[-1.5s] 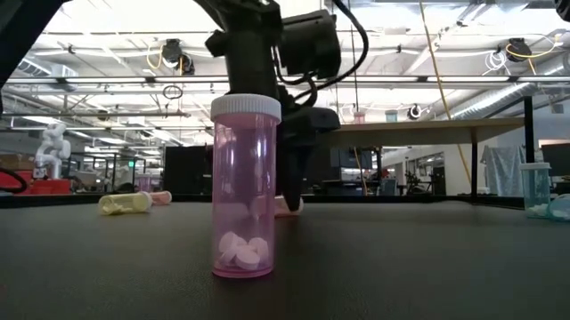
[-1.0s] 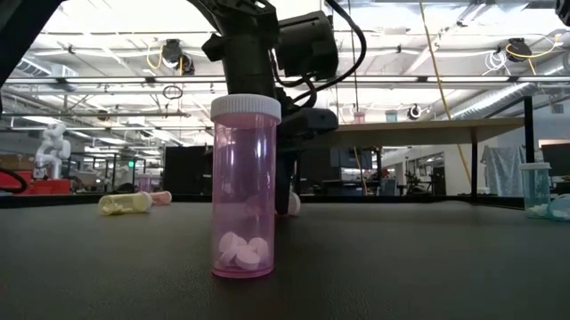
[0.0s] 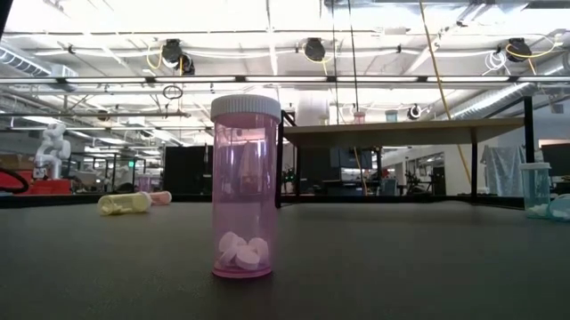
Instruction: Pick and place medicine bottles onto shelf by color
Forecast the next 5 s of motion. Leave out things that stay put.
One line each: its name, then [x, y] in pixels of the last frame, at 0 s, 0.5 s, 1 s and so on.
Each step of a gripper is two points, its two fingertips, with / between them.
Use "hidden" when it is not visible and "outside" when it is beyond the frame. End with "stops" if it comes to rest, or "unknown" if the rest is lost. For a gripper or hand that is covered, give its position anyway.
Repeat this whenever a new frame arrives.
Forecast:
orange pill bottle: hidden hidden hidden hidden [403, 24] [419, 63] [428, 103] [427, 113] stops
robot's left gripper: outside outside outside outside [370, 5]/outside [315, 29]/outside [299, 58]/[313, 38] [288, 71]/[301, 56] [284, 76]/[297, 63] [284, 75]/[297, 62] [270, 50]/[281, 37]
robot's right gripper: outside outside outside outside outside [415, 59]/[422, 61] [417, 96]/[425, 98] [418, 112]/[426, 114] [420, 113]/[427, 114] [416, 108]/[431, 111] [411, 60]/[425, 69]

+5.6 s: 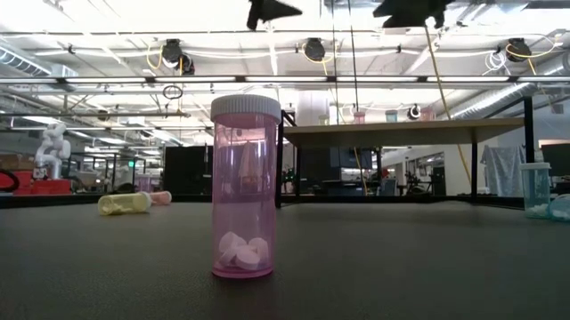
yellow pill bottle: [125, 204] [125, 204] [125, 204] [125, 204] [125, 204] [125, 204] [124, 204] [136, 197] [212, 130] [274, 39] hidden
robot's left gripper: [304, 13]/outside outside [299, 10]/outside [150, 68]/[188, 56] [130, 113]/[167, 103] [93, 188]/[126, 189] [111, 212]/[139, 208] [118, 211]/[127, 210] [207, 160]/[213, 154] [290, 39]/[292, 28] outside
robot's right gripper: [374, 16]/[382, 25] outside outside outside outside outside/[433, 1] outside/[410, 24] outside/[390, 20] outside outside outside

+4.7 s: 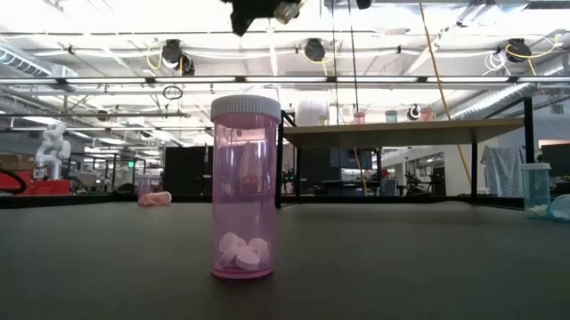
robot's left gripper: [298, 17]/[300, 6] outside outside outside outside outside outside outside outside outside outside

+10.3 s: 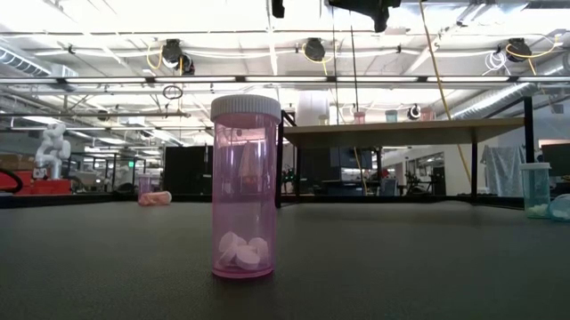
yellow pill bottle: hidden hidden [322, 89] [322, 103] [322, 116] stops
robot's left gripper: outside outside [324, 78]/[330, 74] [328, 106]/[334, 103] [327, 112]/[333, 108] [321, 117]/[333, 112] [304, 79]/[320, 67] [210, 88]/[234, 82] [156, 143]/[181, 148] [142, 168]/[168, 173] [139, 182]/[162, 185]
robot's right gripper: outside/[332, 1] [344, 29]/[352, 41] [366, 23]/[376, 40] [371, 29]/[382, 45] [371, 29]/[382, 45] [371, 26]/[382, 43] [371, 20]/[381, 39] [360, 19]/[370, 39] [377, 27]/[390, 46] [378, 44]/[391, 60] [379, 50]/[390, 66]

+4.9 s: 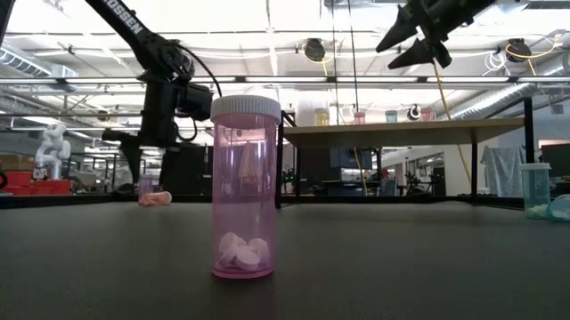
pink pill bottle: [145, 189] [145, 189] [146, 189] [156, 167] [200, 81] [289, 13] hidden hidden hidden hidden [363, 10]
orange pill bottle: [155, 198] [155, 198] [155, 198] [165, 199] [183, 199] stops
robot's left gripper: [137, 182]/[159, 185] [135, 180]/[157, 184] [138, 180]/[152, 183] [145, 174]/[158, 175] [195, 83]/[205, 79] [284, 15]/[290, 7] outside outside outside outside outside
robot's right gripper: [379, 50]/[390, 66] [379, 50]/[389, 66] [380, 51]/[389, 65] [380, 51]/[389, 65] [387, 39]/[395, 53] [393, 27]/[399, 44] outside outside/[354, 4] outside/[352, 4] [347, 16]/[346, 26] [359, 14]/[359, 21]

